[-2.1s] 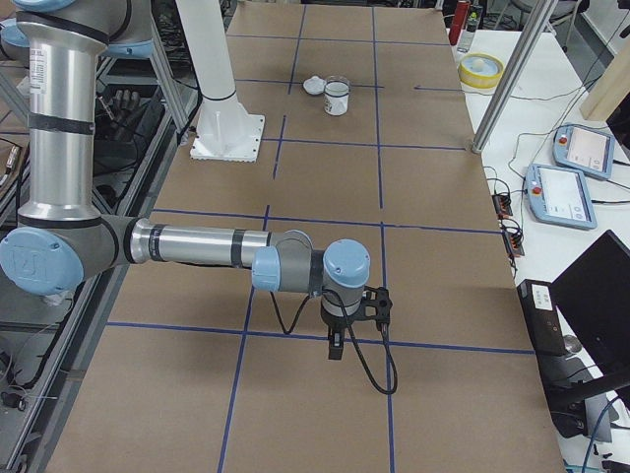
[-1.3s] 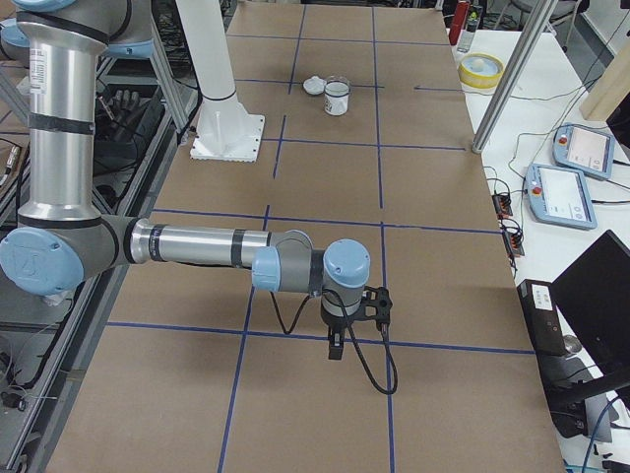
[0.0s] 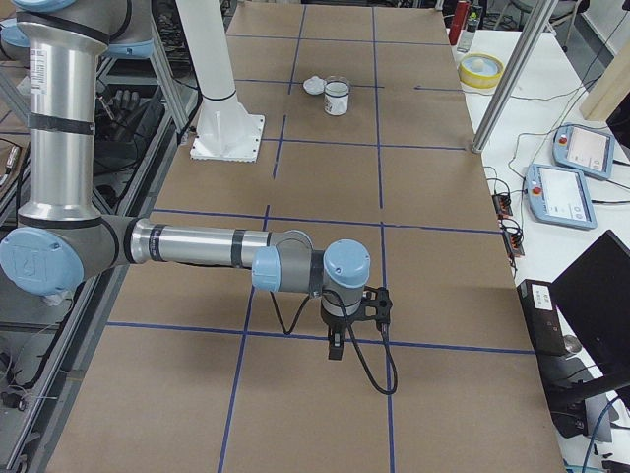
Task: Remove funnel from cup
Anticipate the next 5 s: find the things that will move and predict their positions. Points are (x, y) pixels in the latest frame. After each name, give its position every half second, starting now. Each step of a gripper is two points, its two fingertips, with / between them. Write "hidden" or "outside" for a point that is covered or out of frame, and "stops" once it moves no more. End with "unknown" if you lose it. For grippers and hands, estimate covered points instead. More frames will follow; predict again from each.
clear funnel: (337, 86) (337, 86) (337, 86) (337, 86) (337, 86) (337, 84) (336, 77) (336, 69) (355, 71) (385, 76) (411, 82)
robot's left gripper: outside/(376, 2) (367, 24)/(367, 30) (355, 57)/(357, 64) (344, 79)/(347, 90) (340, 88)/(342, 98) (338, 93)/(340, 100) (338, 96)/(338, 97) (335, 82)/(335, 83) (354, 61)/(354, 61) (394, 63)/(395, 62) (418, 77)/(418, 76)

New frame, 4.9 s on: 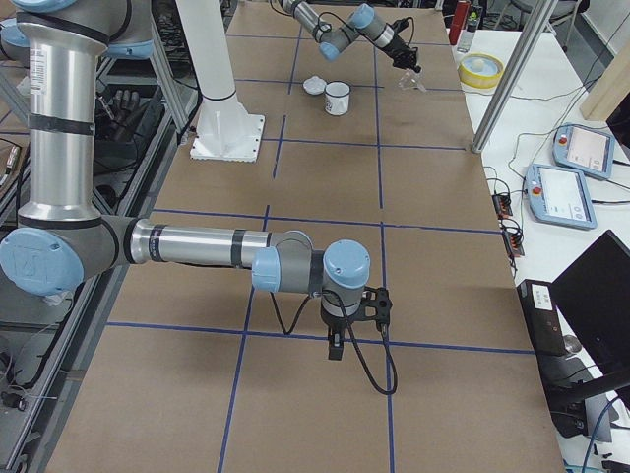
clear funnel: (411, 81) (411, 90) (411, 97) stops
robot's left gripper: (417, 75)/(417, 75) (417, 90)/(417, 89) (414, 92)/(418, 90) (406, 85)/(420, 79) (384, 64)/(394, 64) (356, 36)/(359, 42) (329, 47)/(330, 55) (322, 68)/(321, 77) (313, 75)/(312, 85) stops

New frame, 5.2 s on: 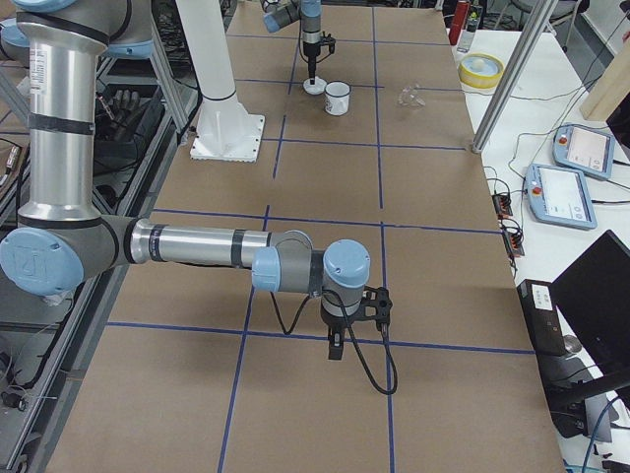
white lid: (314, 86) (314, 86) (314, 86) (314, 86) (314, 86) (314, 86) (314, 86) (318, 76) (324, 64) (329, 57) (336, 66)
robot's left gripper: (312, 79)/(311, 88) (312, 80)/(312, 88) (315, 78)/(315, 86) (316, 79)/(316, 86) (316, 80)/(316, 87) (316, 79)/(316, 87) (316, 80)/(316, 86) (316, 81)/(316, 85) (322, 66)/(322, 70) (331, 51)/(332, 55) (341, 65)/(342, 69)

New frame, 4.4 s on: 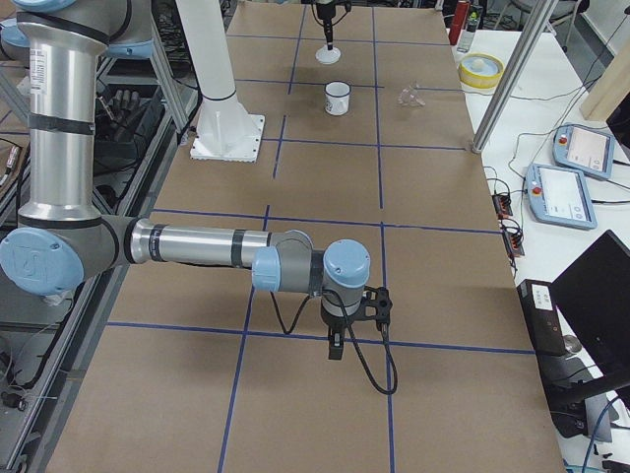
white lid: (328, 55) (334, 64) (340, 73) (342, 79) (338, 82) stops
robot's left gripper: (329, 51)/(329, 54) (339, 62)/(340, 66) (345, 73)/(346, 77) (342, 77)/(343, 81) (340, 79)/(341, 83) (338, 80)/(339, 84) (338, 81)/(339, 85) (338, 82)/(339, 86) (338, 82)/(339, 87) (339, 76)/(342, 86) (356, 40)/(354, 49)

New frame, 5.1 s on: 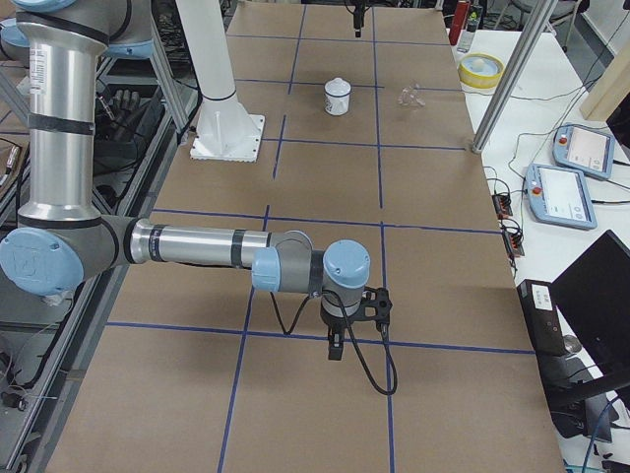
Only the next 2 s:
robot's left gripper: (359, 32)/(356, 42) outside/(354, 2) outside stops

